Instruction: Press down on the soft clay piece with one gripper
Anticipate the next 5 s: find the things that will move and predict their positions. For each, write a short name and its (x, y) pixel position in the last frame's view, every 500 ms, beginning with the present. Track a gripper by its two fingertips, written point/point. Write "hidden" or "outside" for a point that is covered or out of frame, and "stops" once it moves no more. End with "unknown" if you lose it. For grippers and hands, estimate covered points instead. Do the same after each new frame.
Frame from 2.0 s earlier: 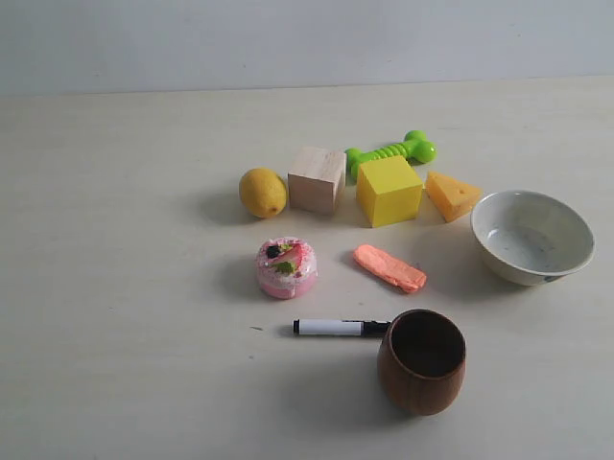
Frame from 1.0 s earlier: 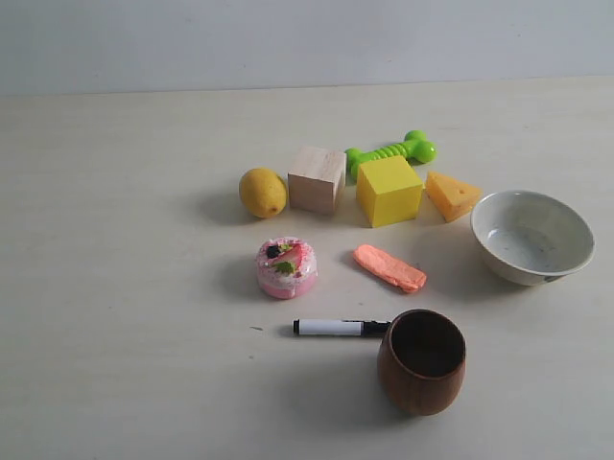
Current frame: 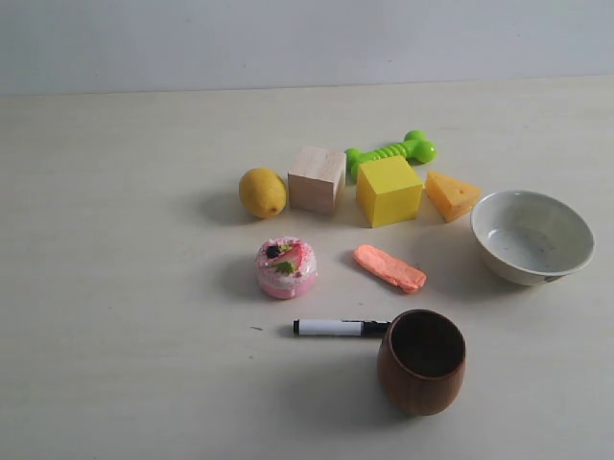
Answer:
robot's left gripper: outside outside outside (45, 67)/(46, 67) (160, 49)/(161, 50) (324, 134)/(324, 134) (352, 138)/(352, 138) (380, 169)/(380, 169) (367, 184)/(368, 185) (389, 225)/(389, 225) (390, 249)/(390, 249)

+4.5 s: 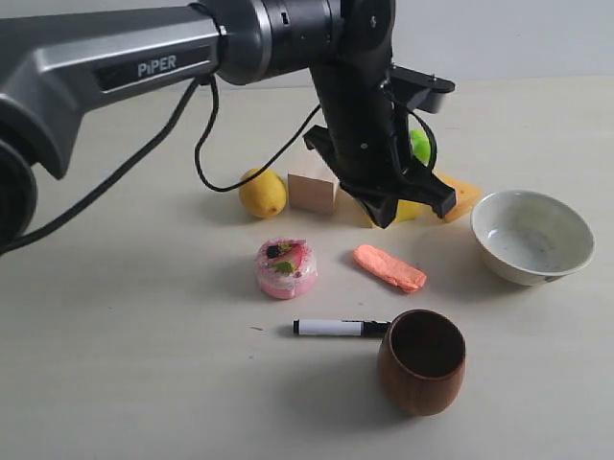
robot's left gripper: (386, 223)/(387, 223) (390, 249)/(390, 249) (394, 258)/(395, 258) (394, 258)/(395, 258) (397, 260)/(398, 261) (393, 264)/(394, 265) (392, 270)/(393, 270) (393, 272)/(393, 272) (390, 284)/(391, 284) stops

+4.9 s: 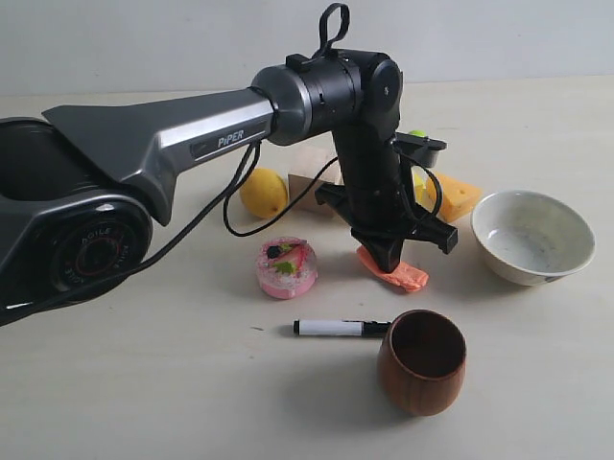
robot's left gripper: (389, 286)/(389, 287) (389, 286)/(390, 287) (389, 286)/(390, 287) (389, 284)/(390, 284) (391, 275)/(392, 276) (389, 265)/(389, 266) (389, 254)/(390, 255) (425, 194)/(425, 194) (402, 178)/(403, 178) (319, 144)/(319, 145) (270, 117)/(271, 118)

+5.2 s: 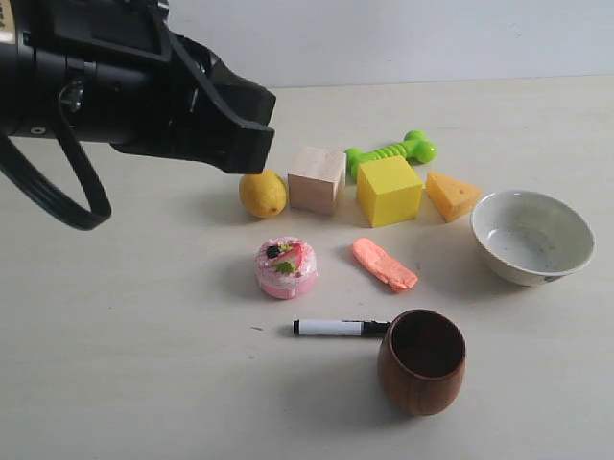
robot's left gripper: (270, 117)/(271, 117) (194, 32)/(195, 32) outside outside outside outside outside stops

